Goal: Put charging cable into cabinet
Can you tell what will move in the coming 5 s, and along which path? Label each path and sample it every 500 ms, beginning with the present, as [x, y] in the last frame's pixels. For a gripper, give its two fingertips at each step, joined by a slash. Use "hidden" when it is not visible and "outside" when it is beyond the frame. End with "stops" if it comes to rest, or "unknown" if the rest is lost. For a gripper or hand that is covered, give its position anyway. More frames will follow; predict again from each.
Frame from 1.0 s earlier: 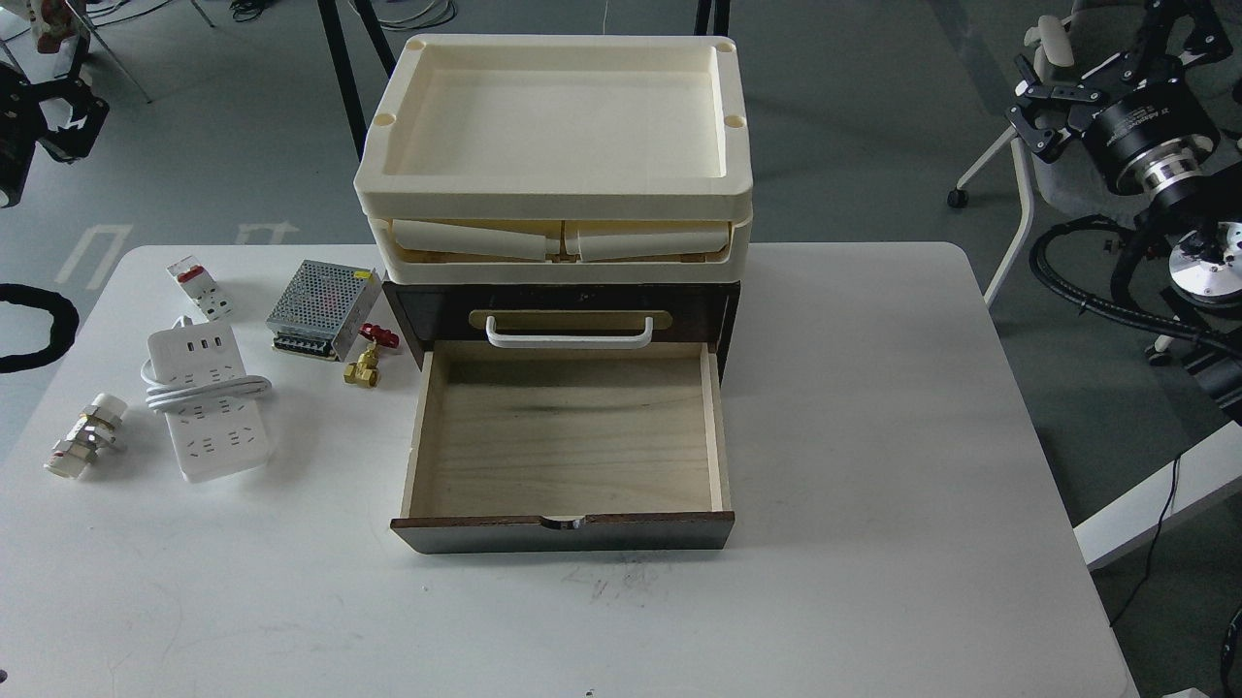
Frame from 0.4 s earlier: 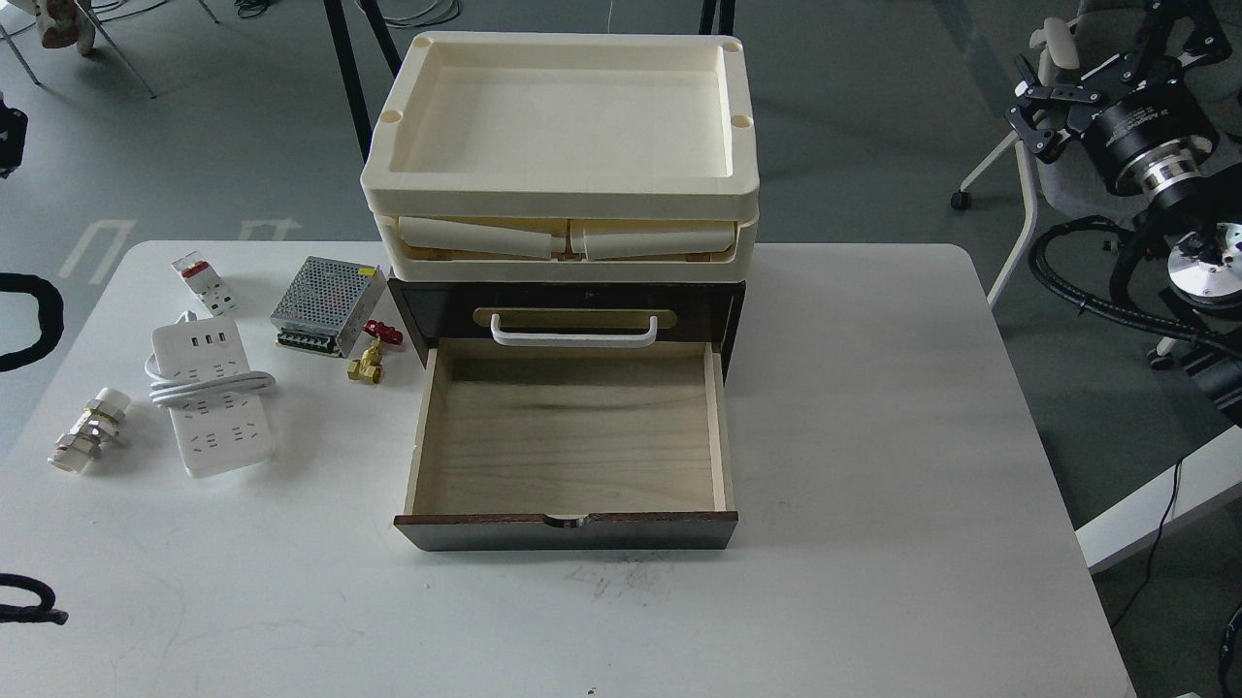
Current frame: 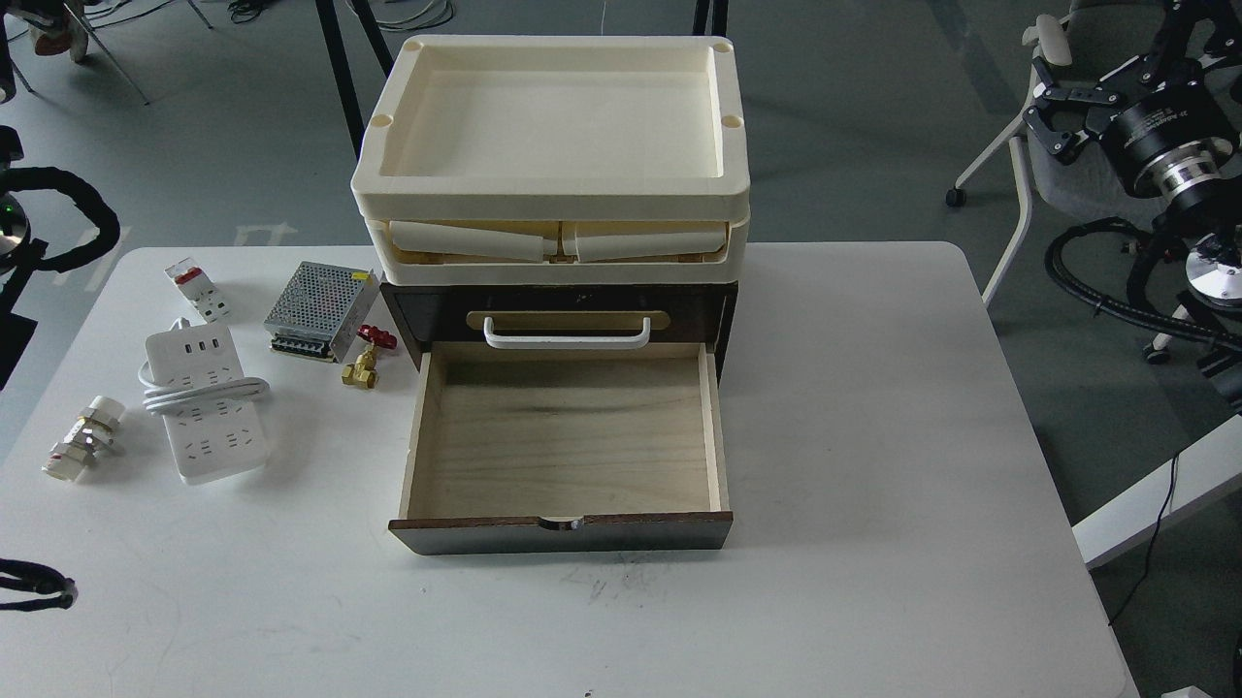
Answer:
white power strip with coiled cable: [206, 399] [207, 398] [208, 397] [208, 397] [208, 397] [208, 397] [208, 397] [208, 396] [210, 386] [147, 318] [239, 380]
robot's left gripper: outside outside [281, 196]/[230, 189] [273, 368]/[214, 325] [301, 392]/[248, 362] [251, 377]/[194, 347] [232, 400]/[187, 370] [212, 390]/[195, 378] [207, 369]/[207, 369] [122, 294]/[122, 294] [196, 389]/[196, 389]
robot's right gripper: outside/[1039, 56] outside/[1059, 71] [1203, 19]/[1095, 89] [1200, 36]/[1094, 105] [1202, 40]/[1096, 108] [1200, 48]/[1095, 115] [1199, 53]/[1095, 119] [1200, 58]/[1096, 124] [1199, 62]/[1095, 127] [1221, 60]/[1115, 126] [1231, 58]/[1123, 125]

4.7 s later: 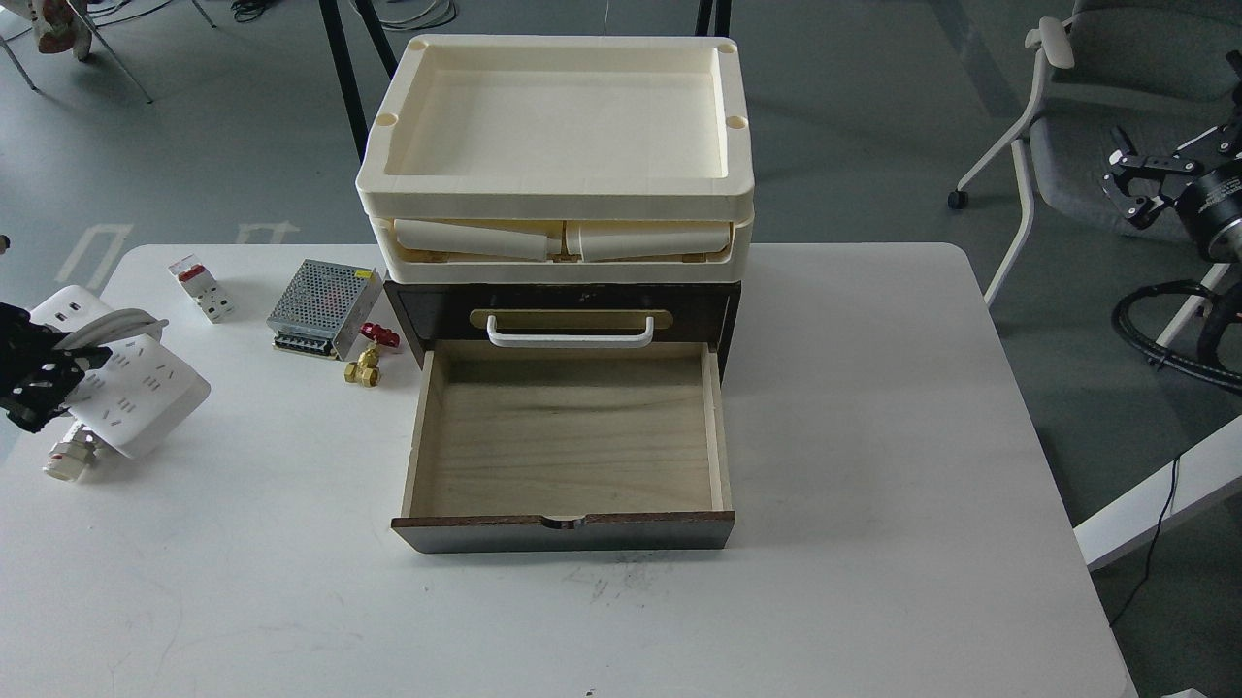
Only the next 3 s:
white power strip with coiled cable: [115, 370] [347, 389] [551, 406] [560, 420] [570, 436] [576, 447] [574, 452]
robot's left gripper: [87, 332]/[87, 332] [338, 400]/[338, 400] [524, 372]/[524, 372] [524, 408]/[522, 408] [557, 403]/[542, 409] [571, 395]/[546, 412] [375, 273]/[386, 325]
robot's right gripper: [1232, 58]/[1124, 124] [1237, 62]/[1129, 128] outside/[1138, 143] [1240, 85]/[1135, 149] outside/[1136, 153] [1240, 102]/[1136, 164] outside/[1141, 161]

